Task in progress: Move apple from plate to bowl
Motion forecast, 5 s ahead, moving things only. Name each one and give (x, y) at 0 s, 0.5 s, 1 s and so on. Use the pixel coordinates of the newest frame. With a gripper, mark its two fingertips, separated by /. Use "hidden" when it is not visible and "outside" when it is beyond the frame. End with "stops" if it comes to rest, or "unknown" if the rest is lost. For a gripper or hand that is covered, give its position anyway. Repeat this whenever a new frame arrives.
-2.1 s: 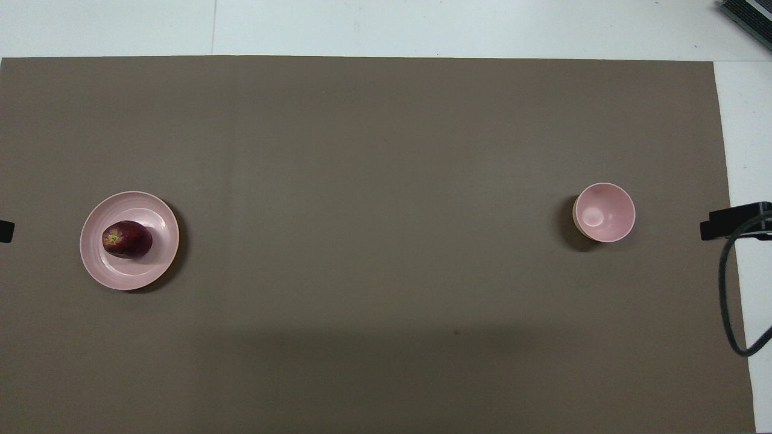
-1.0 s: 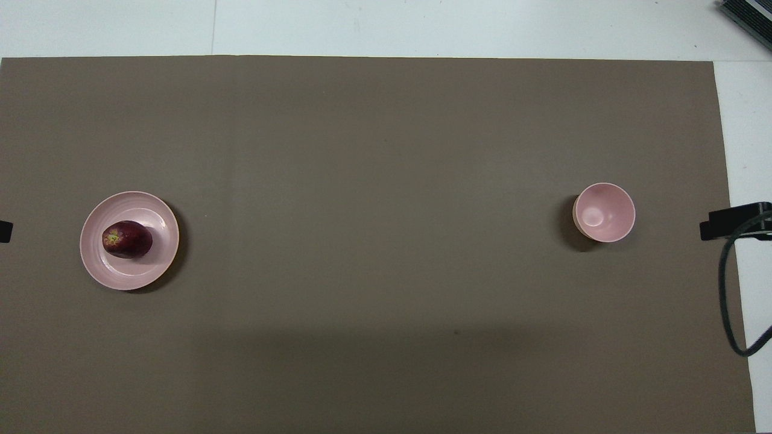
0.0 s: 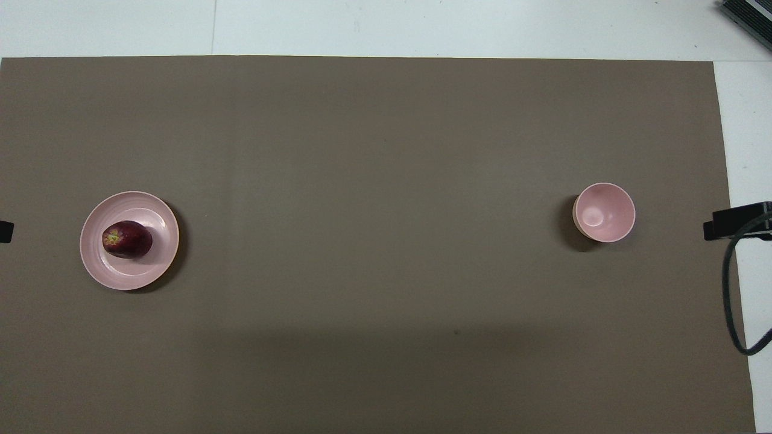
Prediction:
dark red apple: (127, 239) (127, 239) (127, 239) (127, 239) (127, 239) (127, 239) (126, 240) (127, 245) (159, 243) (221, 234) (281, 233)
robot's left gripper: (4, 231)/outside (33, 218)/outside (67, 209)/(3, 206) (89, 226)/(34, 218) (118, 232)/(70, 227) (137, 230)/(92, 226) (137, 237)/(98, 233) (137, 242)/(104, 239) (154, 239)/(123, 237) (228, 225)/(203, 228) (303, 225)/(282, 232)
robot's right gripper: outside/(711, 232) outside/(710, 233) outside/(709, 233) outside/(709, 233) outside/(709, 233) outside/(710, 234) outside/(710, 234) outside/(710, 234) outside/(709, 235) (748, 237)/(681, 239) (649, 238)/(593, 220)

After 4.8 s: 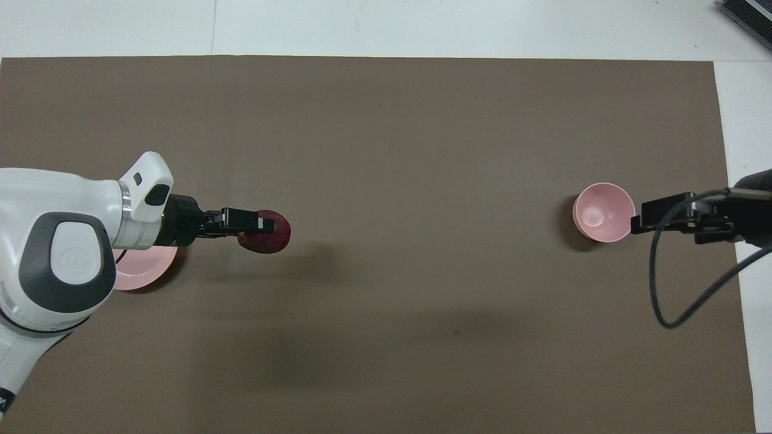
dark red apple: (264, 231) (299, 234) (373, 225) (403, 217) (412, 209) (415, 207) (425, 213) (428, 215) (427, 215) (429, 215) (448, 211)
robot's left gripper: (267, 224)/(244, 229) (333, 221)/(315, 232) (380, 211)/(362, 227) (405, 203)/(386, 220) (414, 197)/(393, 214) (413, 194)/(393, 211) (430, 203)/(407, 219) (432, 203)/(409, 220) (430, 202)/(407, 218) (432, 202)/(408, 219) (430, 200)/(400, 220)
robot's right gripper: (700, 235)/(639, 226) (575, 238)/(527, 205) (499, 230)/(473, 176) (462, 224)/(443, 166) (449, 241)/(429, 184) (447, 238)/(429, 180) (442, 237)/(423, 177) (434, 242)/(414, 183) (426, 240)/(410, 193) (429, 240)/(413, 193) (448, 234)/(431, 189)

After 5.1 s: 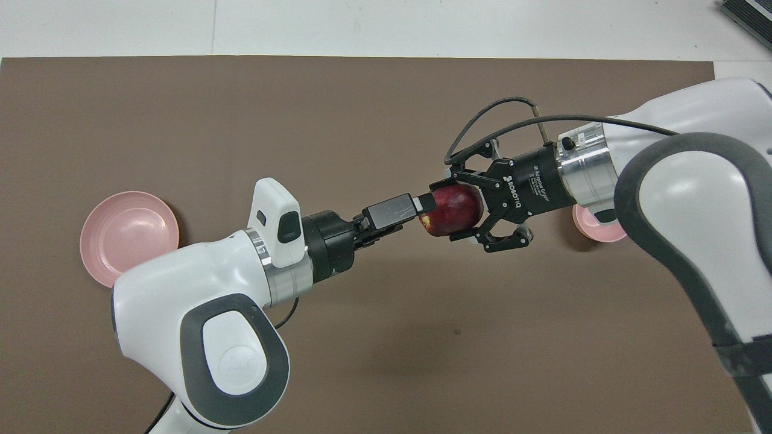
dark red apple: (451, 210) (490, 207) (556, 214) (616, 219) (612, 217) (608, 215) (605, 214) stops
robot's left gripper: (429, 200)/(398, 220) (395, 191)/(362, 207) (348, 225)/(304, 231) (252, 233)/(202, 234) (164, 210)/(101, 211) (73, 224)/outside (61, 220)/outside (59, 222)/outside stops
robot's right gripper: (458, 234)/(439, 190) (535, 223)/(508, 191) (606, 220)/(569, 209) (630, 220)/(595, 216) (624, 213)/(590, 209) (622, 213)/(589, 209) stops

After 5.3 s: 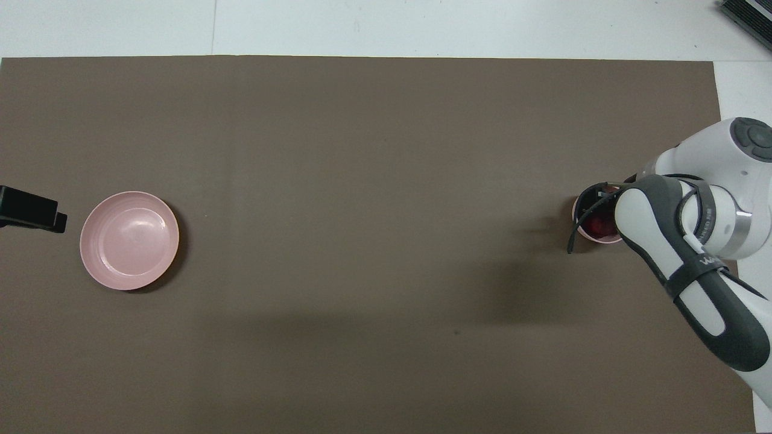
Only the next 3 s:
robot's right gripper: (622, 216)/(583, 211) (630, 208)/(588, 202) (678, 202)/(627, 199) (734, 207)/(672, 202) outside/(712, 204) outside/(711, 216) outside/(716, 223)

